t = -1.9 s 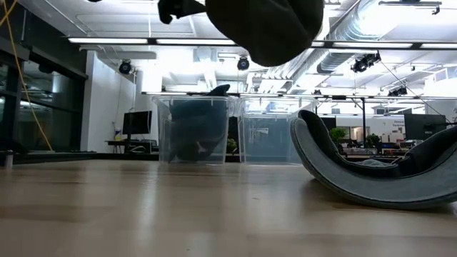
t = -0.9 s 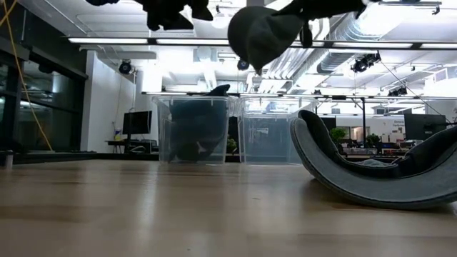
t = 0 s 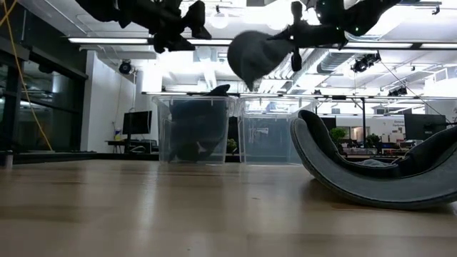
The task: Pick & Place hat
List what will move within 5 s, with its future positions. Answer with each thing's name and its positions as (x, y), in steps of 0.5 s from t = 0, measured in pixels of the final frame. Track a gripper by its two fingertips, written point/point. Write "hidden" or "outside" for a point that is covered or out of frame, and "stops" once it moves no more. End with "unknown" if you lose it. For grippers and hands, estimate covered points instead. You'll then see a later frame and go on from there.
dark gray baseball cap: (258, 56) (266, 66) (266, 67) (267, 68) (269, 71) (275, 83) (276, 91) (280, 101) (281, 104) (279, 101) (277, 103)
robot's left gripper: (198, 46)/(212, 38) (199, 50)/(212, 41) (200, 53)/(213, 42) (202, 56)/(214, 43) (202, 57)/(214, 43) stops
robot's right gripper: (267, 40)/(267, 40) (280, 56)/(280, 56) (281, 66)/(281, 67) (282, 71)/(282, 72) (284, 60)/(284, 61) (286, 68)/(286, 68) (284, 76)/(284, 77) (283, 77)/(284, 85) (282, 74)/(285, 87) (282, 68)/(284, 83) (281, 65)/(284, 84)

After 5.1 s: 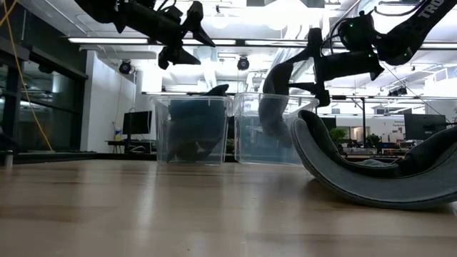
dark gray baseball cap: (276, 104) (258, 139) stops
robot's left gripper: (203, 60)/(215, 46) (204, 60)/(216, 46) (205, 60)/(216, 45) (208, 65)/(219, 47) (214, 62)/(225, 41) (216, 50)/(229, 21) (239, 86)/(260, 51) (269, 128)/(302, 93) (286, 163)/(324, 131) (304, 148)/(338, 115) (305, 147)/(337, 113)
robot's right gripper: (282, 64)/(284, 84) (290, 64)/(291, 83) (286, 34)/(284, 54) outside/(295, 5) outside outside/(335, 23) (373, 32)/(370, 54) (400, 36)/(404, 55) (404, 31)/(409, 51) (400, 31)/(405, 50) (397, 32)/(403, 50)

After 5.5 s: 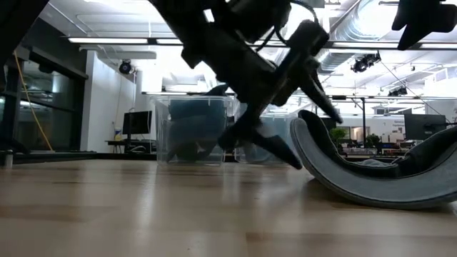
gray baseball cap with curved brim: (381, 168) (373, 148) (366, 127) (360, 109) (356, 99) (353, 90) (348, 100) (348, 98) (349, 92) (350, 86) (351, 80)
robot's left gripper: (306, 165)/(341, 129) (315, 162)/(323, 153) (310, 134)/(310, 134) (308, 112)/(308, 112) (306, 92)/(306, 92) (305, 92)/(305, 92) (294, 100)/(294, 100) (295, 98)/(295, 98) (295, 97)/(295, 97) (299, 91)/(299, 91) (301, 89)/(301, 88)
robot's right gripper: (397, 32)/(402, 50) (398, 33)/(403, 51) (411, 24)/(403, 45) (368, 26)/(352, 41) (353, 70)/(336, 91) (333, 57)/(312, 84) (323, 67)/(304, 87) (318, 68)/(295, 89) (326, 55)/(296, 82) (311, 61)/(301, 70) (310, 63)/(310, 63)

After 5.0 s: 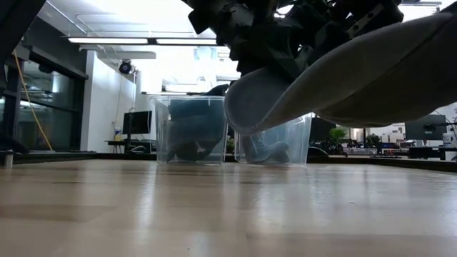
gray baseball cap with curved brim: (351, 80) (333, 64) (316, 47) (297, 34) (276, 33) (262, 47) (263, 64) (264, 77) (264, 90) (264, 100) (264, 102)
robot's left gripper: (301, 89)/(301, 88) (255, 109)/(269, 80) (215, 71)/(228, 59) (188, 67)/(200, 61) (185, 77)/(193, 70) (172, 76)/(179, 70) stops
robot's right gripper: (310, 63)/(310, 63) (318, 79)/(317, 80) (306, 59)/(306, 59) outside (278, 9)/(278, 9) (274, 33)/(274, 34) (285, 57)/(285, 57) (287, 69)/(287, 70) (290, 84)/(290, 85) (291, 94)/(291, 94) (288, 99)/(290, 103)

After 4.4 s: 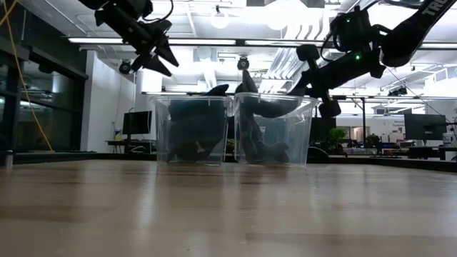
gray baseball cap with curved brim: (264, 100) (264, 102) (263, 104) (263, 106) (265, 108) (267, 110) stops
robot's right gripper: (290, 93)/(290, 93) (290, 100)/(291, 103) (284, 93)/(287, 98) (283, 92)/(285, 98) (288, 87)/(294, 101) (297, 47)/(299, 58) (284, 35)/(285, 36) (265, 42)/(265, 43) (254, 61)/(254, 61) (242, 60)/(242, 60) (239, 75)/(239, 75)

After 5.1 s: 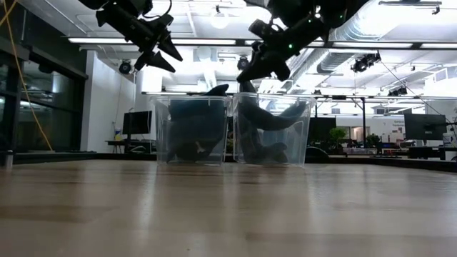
robot's left gripper: (176, 69)/(182, 61) (176, 69)/(182, 61) (176, 69)/(182, 61) (176, 68)/(182, 59) (174, 45)/(177, 36) (164, 49)/(165, 34) (155, 60)/(158, 45) (131, 49)/(130, 32) (125, 56)/(124, 39) (126, 75)/(124, 62) (125, 77)/(125, 64)
robot's right gripper: (239, 79)/(239, 79) (246, 101)/(246, 101) (250, 109)/(250, 109) (248, 85)/(248, 85) (261, 52)/(261, 52) (292, 42)/(292, 42) (319, 31)/(319, 31) (353, 22)/(353, 22) (362, 19)/(362, 19) (353, 41)/(353, 41) (352, 39)/(352, 39)

